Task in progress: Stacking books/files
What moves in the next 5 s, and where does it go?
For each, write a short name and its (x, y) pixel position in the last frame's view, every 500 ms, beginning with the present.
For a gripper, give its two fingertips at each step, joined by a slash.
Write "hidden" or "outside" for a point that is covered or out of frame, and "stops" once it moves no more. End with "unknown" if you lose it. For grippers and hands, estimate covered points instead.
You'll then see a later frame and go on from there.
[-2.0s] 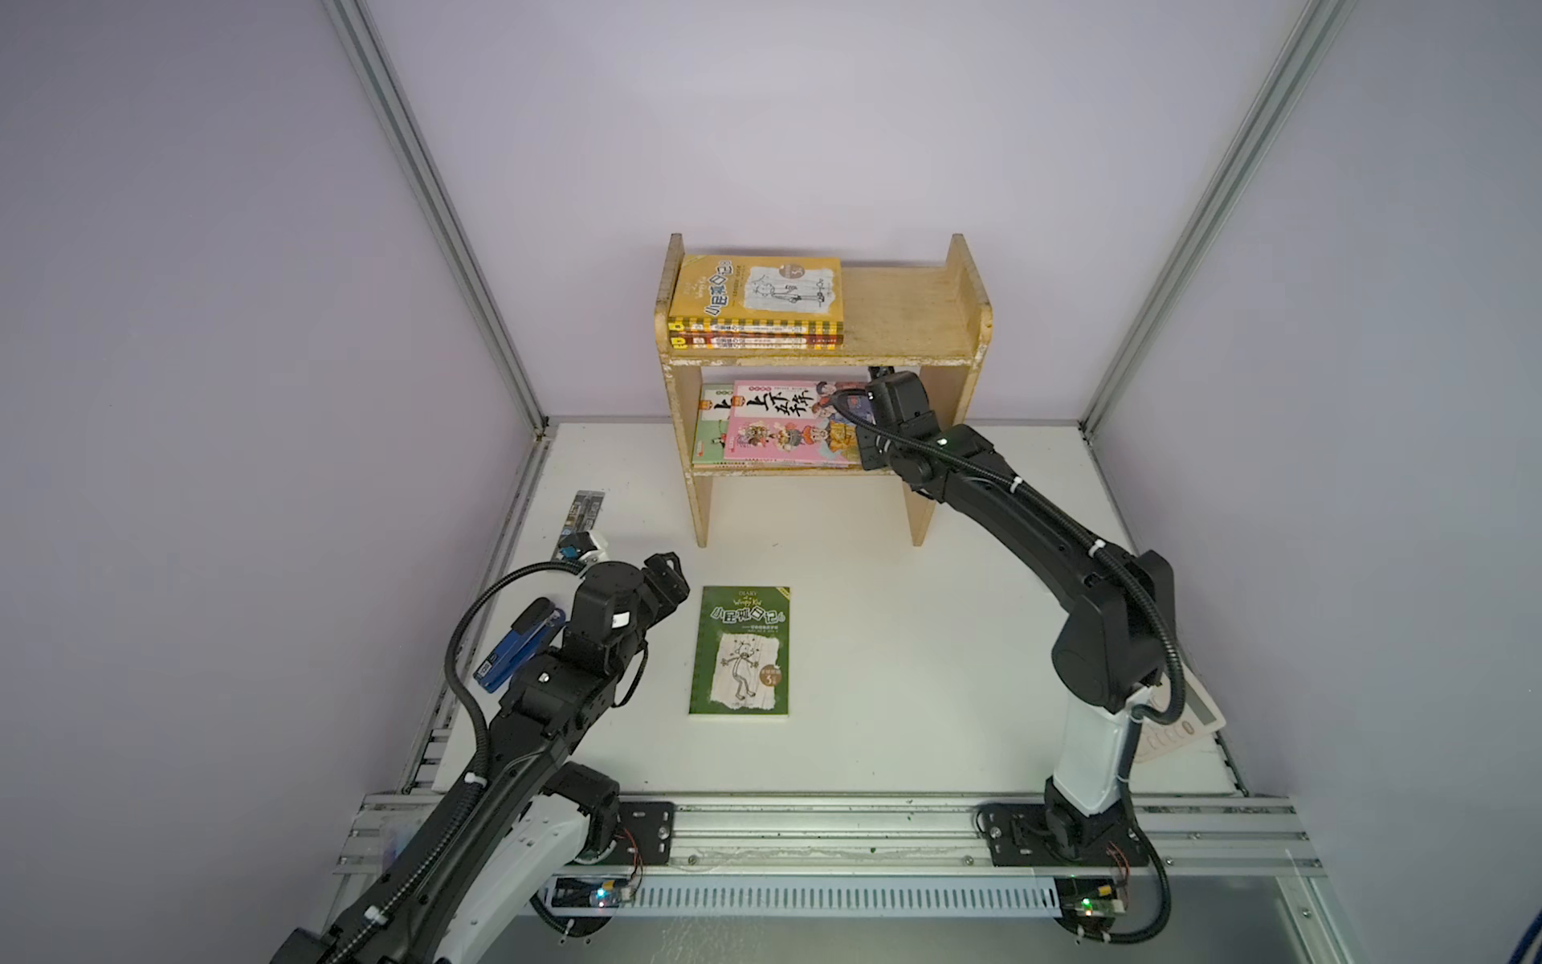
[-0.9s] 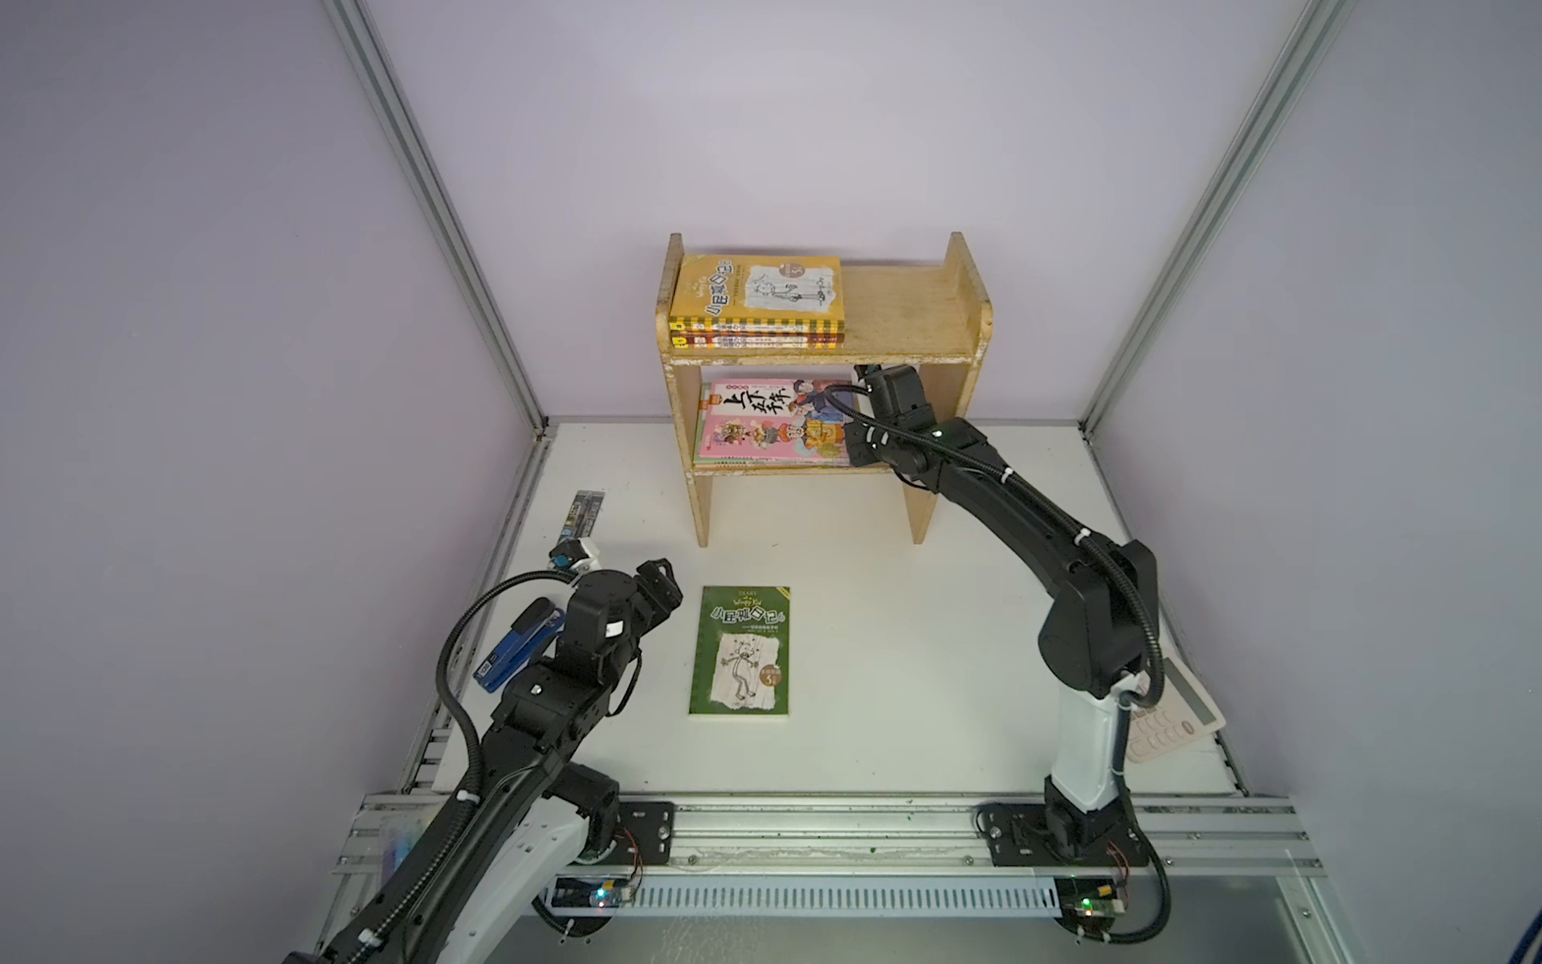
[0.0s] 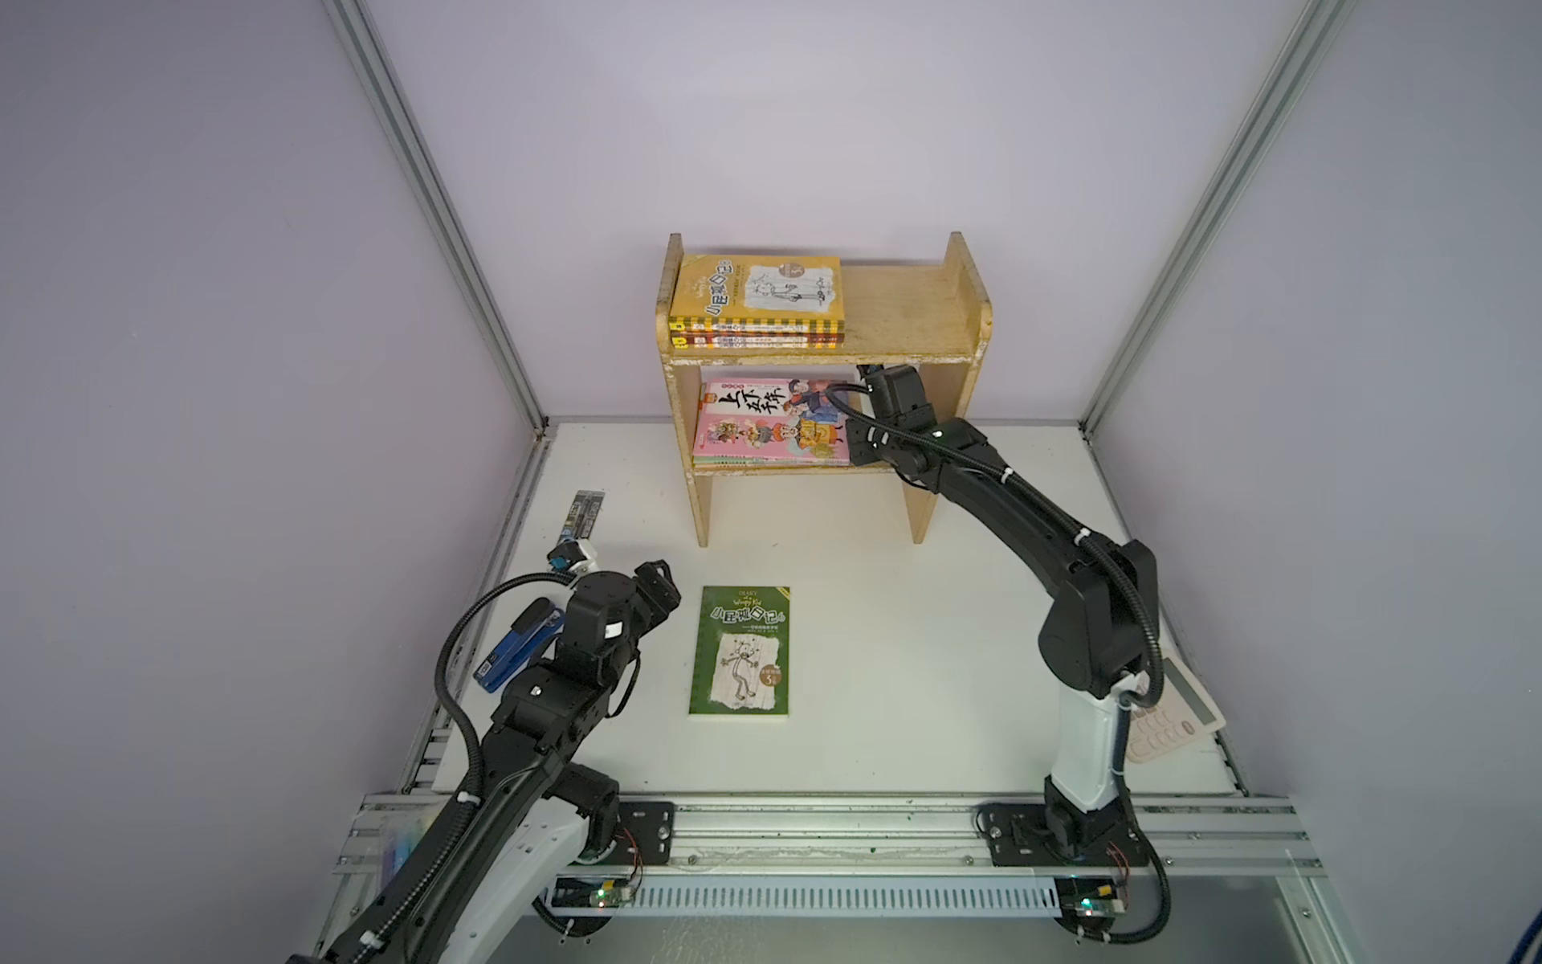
robot's left gripper: (624, 595)/(665, 565) (628, 598)/(670, 568) (626, 598)/(667, 568) (626, 601)/(667, 571) (626, 602)/(667, 571) (633, 618)/(680, 587) (662, 651)/(715, 624) (670, 686)/(721, 657) (691, 668)/(737, 642) (701, 662)/(744, 637) (713, 666)/(757, 641)
robot's right gripper: (849, 432)/(875, 426) (859, 443)/(892, 434) (853, 437)/(886, 427) (850, 431)/(884, 422) (869, 434)/(910, 422) (864, 493)/(904, 474) (832, 597)/(866, 577) (799, 630)/(828, 621) (782, 634)/(803, 631) (772, 624)/(788, 623) (767, 612)/(783, 611)

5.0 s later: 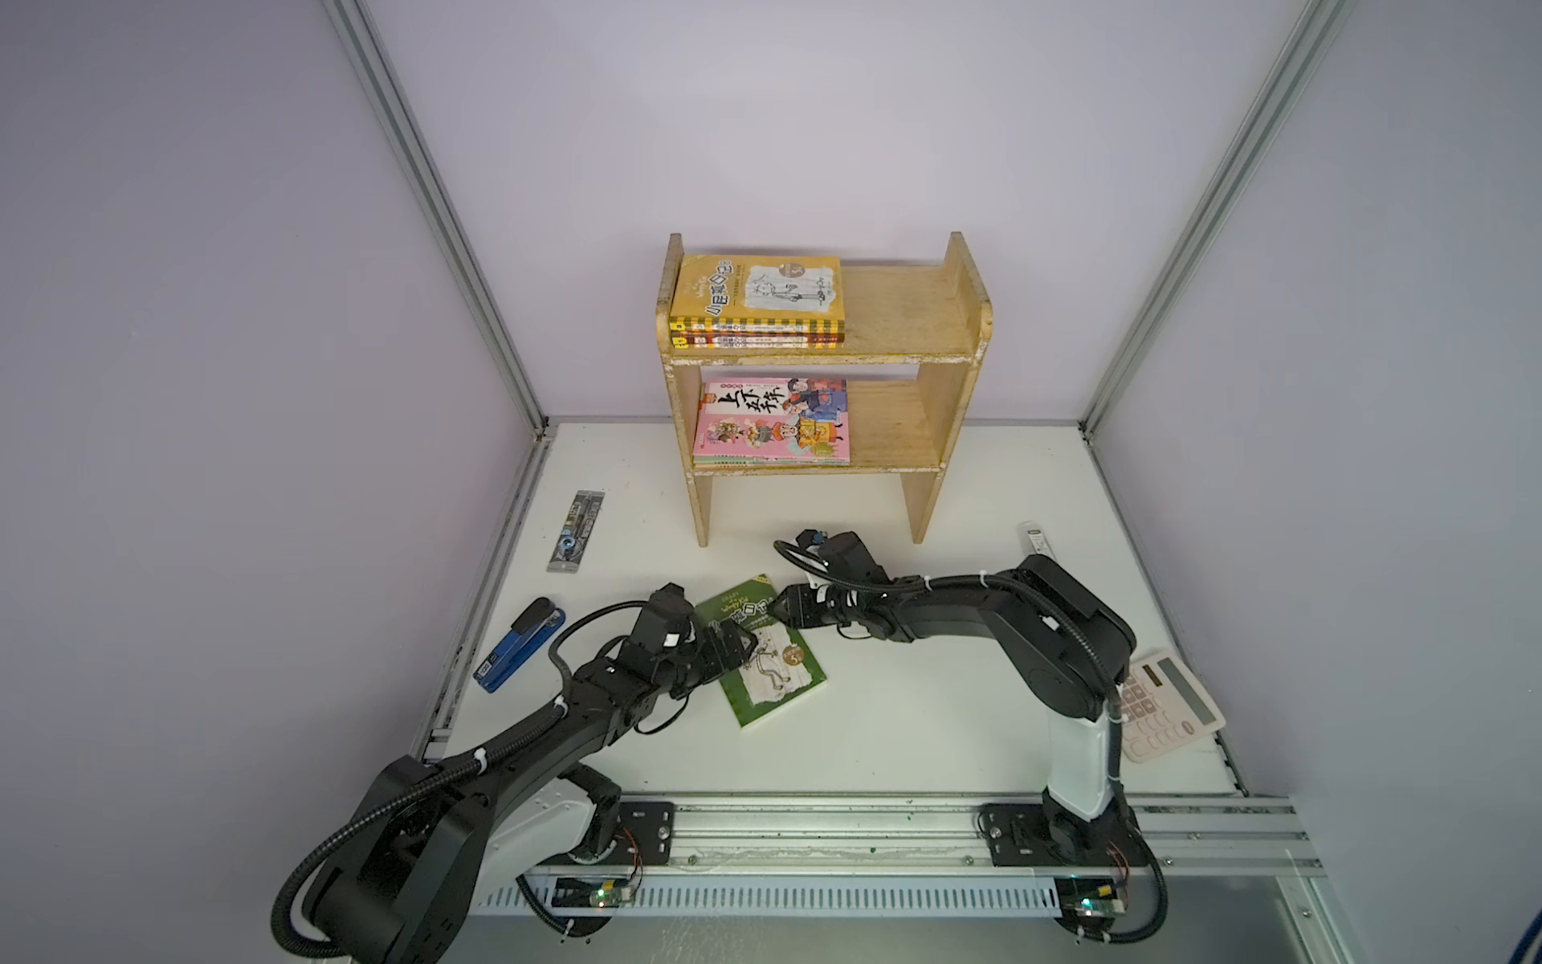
green paperback book: (757, 648) (754, 651) (748, 644) (742, 637) (736, 630) (729, 626) (726, 625) (729, 632) stops
robot's left gripper: (713, 666)/(757, 641) (710, 661)/(755, 635) (708, 639)/(753, 615) (699, 633)/(746, 609) (694, 635)/(738, 608) (694, 636)/(737, 609) (694, 636)/(736, 608) (682, 637)/(721, 605) (674, 631)/(712, 598) (682, 642)/(723, 608) (667, 703)/(716, 665)
robot's right gripper: (767, 612)/(783, 611) (769, 616)/(783, 613) (770, 602)/(782, 599) (776, 607)/(777, 607) (771, 603)/(772, 603) (755, 588)/(756, 588) (743, 582)/(744, 582) (760, 597)/(761, 597) (761, 593)/(768, 590) (767, 587)/(792, 581) (755, 584)/(781, 577)

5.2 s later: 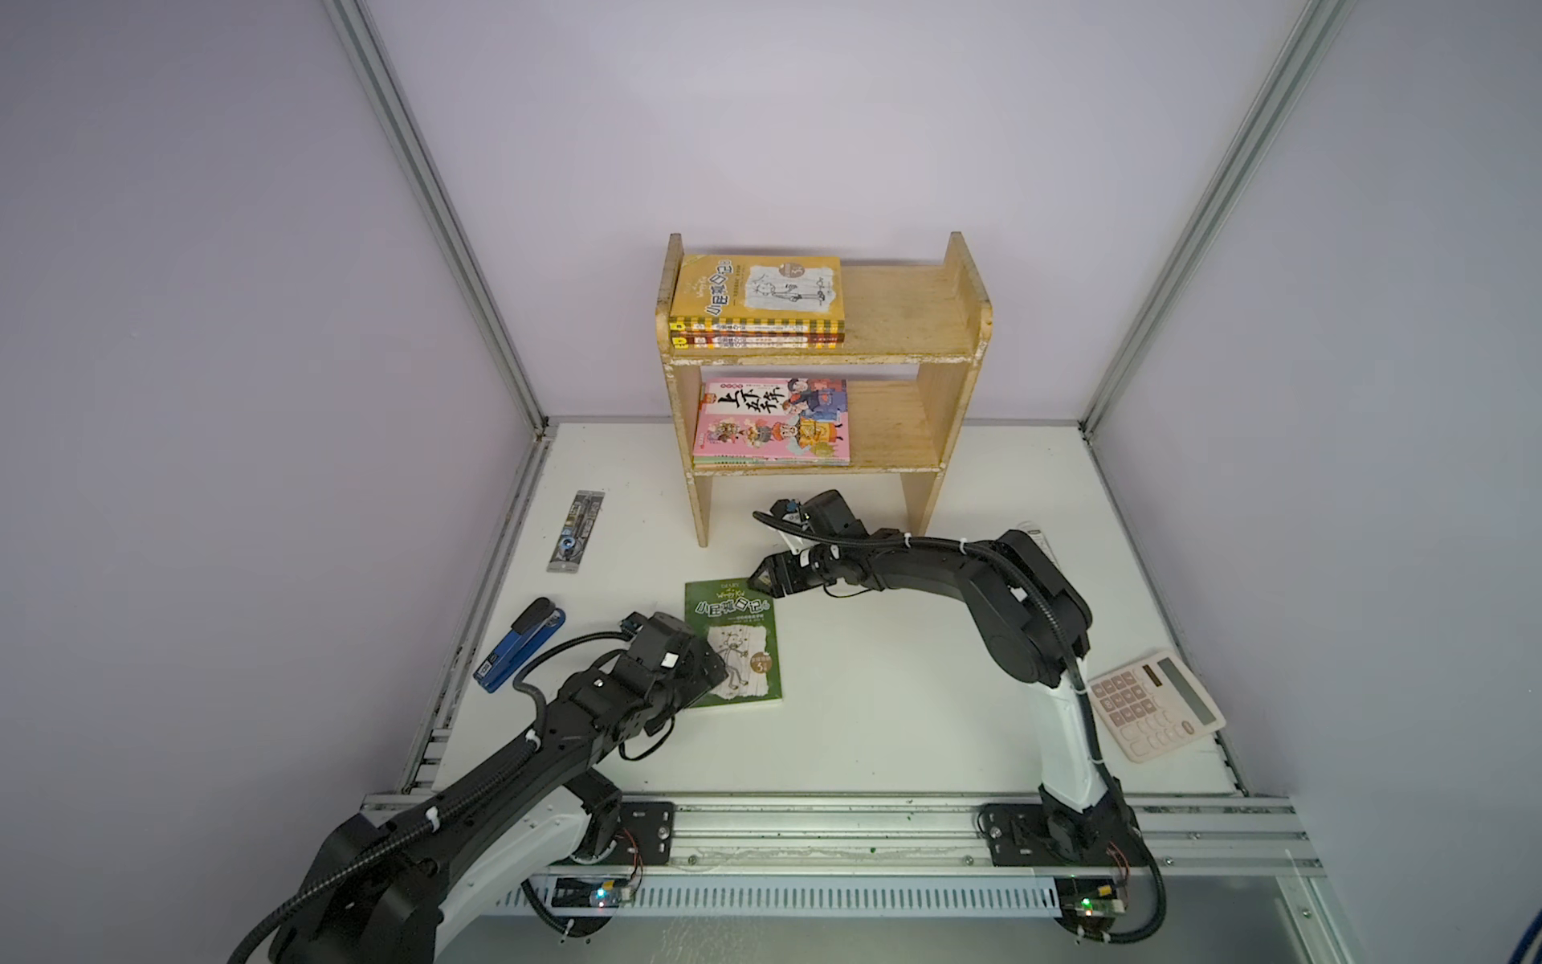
green paperback book: (732, 641) (737, 643) (727, 637) (716, 635) (717, 636) (719, 644) (716, 658) (720, 651) (713, 617) (719, 572) (731, 529)
robot's left gripper: (674, 704)/(722, 667) (694, 676)/(736, 639) (693, 669)/(732, 632) (681, 667)/(719, 630) (680, 660)/(715, 628) (680, 651)/(713, 622) (689, 653)/(713, 631) (698, 637)/(723, 617) (692, 598)/(715, 579) (701, 559)/(717, 535) (706, 519)/(717, 490)
robot's right gripper: (749, 586)/(773, 580) (742, 600)/(756, 598) (736, 584)/(746, 581) (720, 596)/(727, 591) (714, 588)/(720, 585) (748, 615)/(756, 612) (737, 624)/(740, 622) (747, 616)/(765, 604) (780, 570)/(808, 547) (813, 575)/(848, 543) (819, 594)/(860, 560)

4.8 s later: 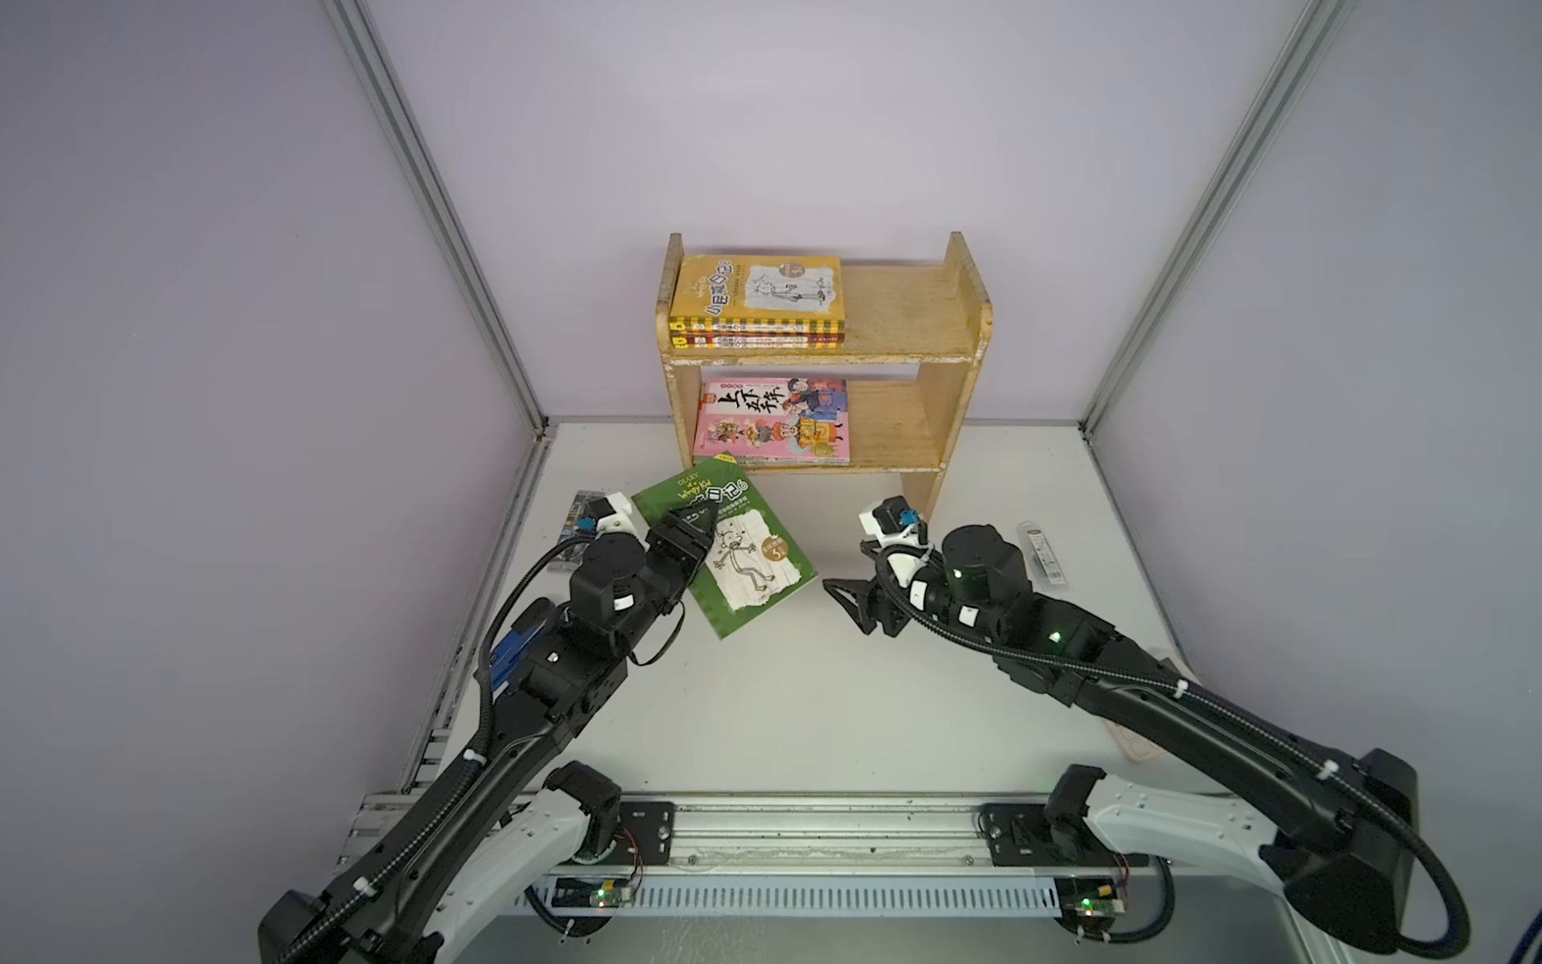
green paperback book: (723, 545) (748, 501) (772, 464) (781, 443) (779, 439) (769, 439) (769, 436) (764, 419) stops
robot's left gripper: (701, 531)/(714, 504) (723, 494)/(733, 465) (751, 455)/(761, 425) (757, 437)/(766, 406) (754, 439)/(764, 408) (746, 439)/(754, 408) (747, 441)/(753, 409) (746, 461)/(760, 426) (739, 485)/(759, 449) (701, 495)/(745, 465) (544, 609)/(602, 585)
robot's right gripper: (825, 583)/(861, 548) (806, 583)/(844, 563) (784, 532)/(819, 526) (783, 516)/(828, 501) (791, 492)/(841, 474) (782, 486)/(832, 466) (786, 486)/(835, 461) (805, 449)/(857, 426) (805, 449)/(856, 419) (852, 484)/(903, 455) (967, 561)/(1027, 556)

